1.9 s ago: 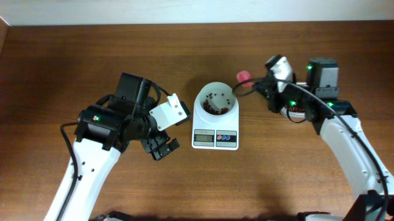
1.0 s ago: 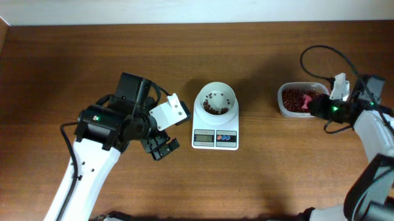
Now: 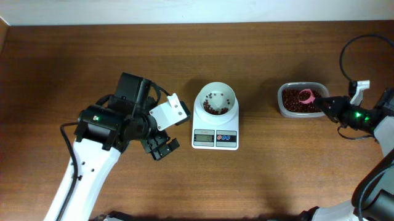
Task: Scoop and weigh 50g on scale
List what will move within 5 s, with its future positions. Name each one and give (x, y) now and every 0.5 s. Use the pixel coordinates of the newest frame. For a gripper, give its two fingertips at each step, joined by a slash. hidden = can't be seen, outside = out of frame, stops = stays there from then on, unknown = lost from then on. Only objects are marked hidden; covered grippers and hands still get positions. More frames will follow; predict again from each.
pink scoop: (312, 99) (312, 97) (312, 96) (286, 94) (254, 96) (238, 95) (233, 93) (234, 91) (232, 91) stops
robot's right gripper: (316, 101)/(316, 101) (325, 102)/(325, 102) (323, 99)/(323, 99) (288, 96)/(288, 96) (259, 95)/(260, 95) (243, 95)/(243, 95) (239, 94)/(239, 94) (239, 92)/(239, 92) (240, 91)/(240, 91) (235, 94)/(235, 94) (235, 93)/(235, 92)

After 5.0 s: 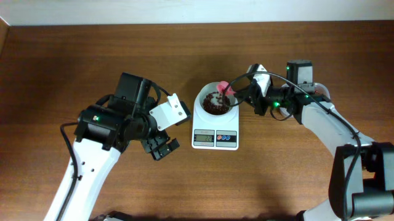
pink scoop: (230, 91) (228, 90) (227, 90) (226, 89) (245, 92) (298, 91) (308, 104) (305, 104) (308, 101) (306, 97) (291, 93)
robot's right gripper: (235, 93)/(235, 92) (233, 92)/(233, 91) (232, 92)/(232, 92) (229, 89)/(229, 89) (248, 78)/(249, 78) (297, 93)/(298, 93) (307, 105)/(307, 105) (300, 106)/(301, 106) (312, 103)/(312, 103) (311, 99)/(312, 99) (297, 96)/(297, 96)

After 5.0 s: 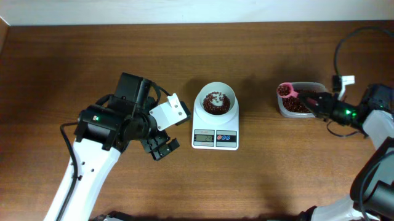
pink scoop: (291, 93) (251, 97) (226, 96) (228, 93) (230, 92) (229, 91) (226, 92) (225, 91) (251, 76) (291, 85) (312, 98)
robot's right gripper: (297, 96)/(297, 96) (258, 98)/(258, 98) (233, 97)/(233, 97) (234, 95)/(234, 95) (236, 93)/(236, 93) (237, 92)/(237, 91) (234, 93)/(234, 92) (229, 94)/(229, 94) (244, 82)/(244, 82) (315, 94)/(315, 94) (298, 101)/(298, 101)

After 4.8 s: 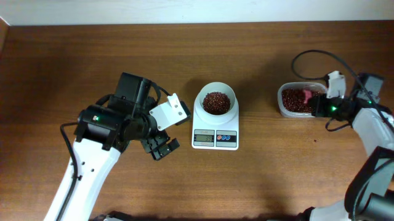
pink scoop: (311, 98) (314, 98) (316, 98) (287, 96) (257, 94) (236, 94) (227, 97) stops
robot's right gripper: (308, 101)/(309, 101) (314, 103)/(314, 103) (320, 101)/(320, 101) (312, 96)/(312, 96) (264, 92)/(264, 92) (232, 97)/(232, 97) (232, 99)/(232, 99) (232, 99)/(232, 99) (232, 98)/(232, 98) stops

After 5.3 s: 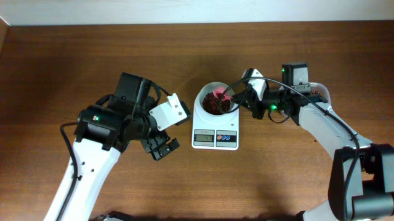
pink scoop: (225, 95) (225, 96) (227, 94) (224, 91) (257, 97) (299, 104) (309, 98) (304, 92) (279, 90) (279, 93) (298, 97)
robot's right gripper: (232, 98)/(232, 97) (232, 98)/(232, 98) (233, 96)/(233, 96) (229, 93)/(229, 93) (280, 79)/(280, 79) (297, 106)/(297, 106) (309, 99)/(310, 99) (315, 93)/(315, 93) (278, 93)/(278, 93) (277, 93)/(278, 93) (299, 92)/(299, 92)

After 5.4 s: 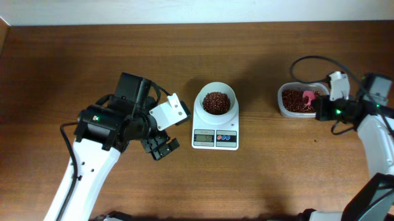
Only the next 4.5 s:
pink scoop: (313, 99) (313, 112) (314, 124) hidden hidden (321, 123) hidden hidden hidden (293, 161)
robot's right gripper: (313, 101)/(313, 101) (313, 88)/(313, 88) (310, 124)/(310, 124) (304, 136)/(304, 136) (307, 138)/(308, 138) (317, 128)/(317, 128) (311, 139)/(311, 139) (307, 143)/(307, 143) (301, 146)/(311, 157) (295, 150)/(314, 172)

